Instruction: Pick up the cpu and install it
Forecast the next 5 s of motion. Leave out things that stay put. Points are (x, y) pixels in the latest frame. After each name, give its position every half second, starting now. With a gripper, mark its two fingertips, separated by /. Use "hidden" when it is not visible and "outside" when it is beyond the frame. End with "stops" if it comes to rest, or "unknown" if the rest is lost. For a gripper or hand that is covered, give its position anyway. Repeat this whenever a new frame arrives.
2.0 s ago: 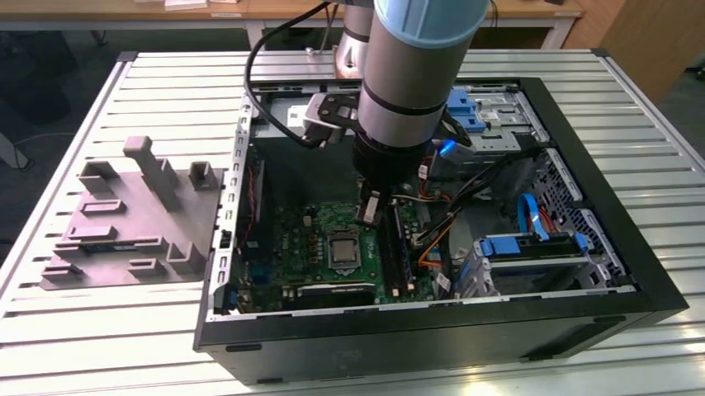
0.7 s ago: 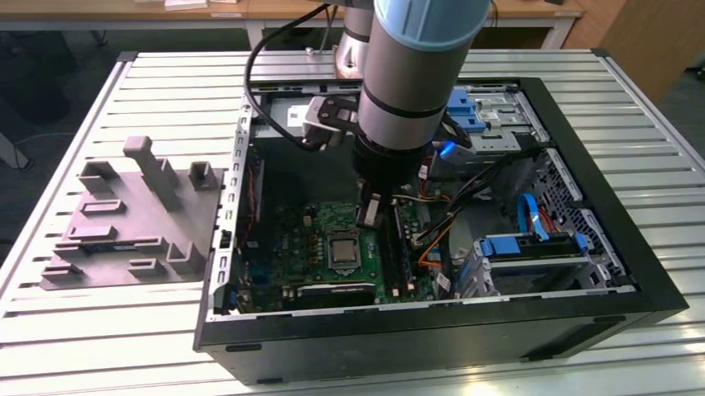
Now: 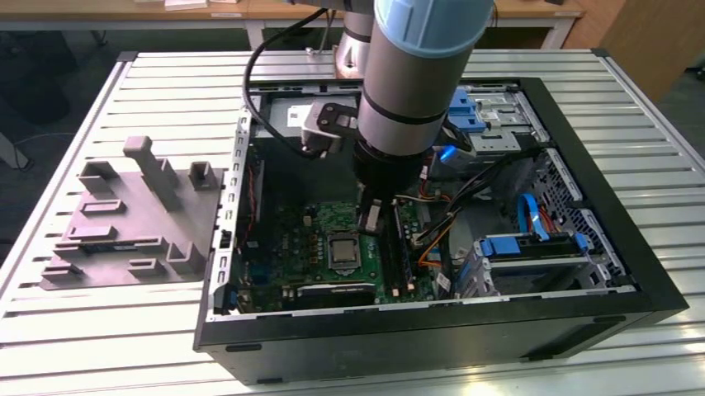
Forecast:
gripper: (371, 229)/(371, 230) (371, 233)/(371, 233) (371, 237)/(371, 237) (370, 240)/(370, 240) (370, 242)/(370, 242) (370, 245)/(370, 246) (370, 249)/(370, 249) (370, 252)/(370, 252) (370, 255)/(370, 255) stops

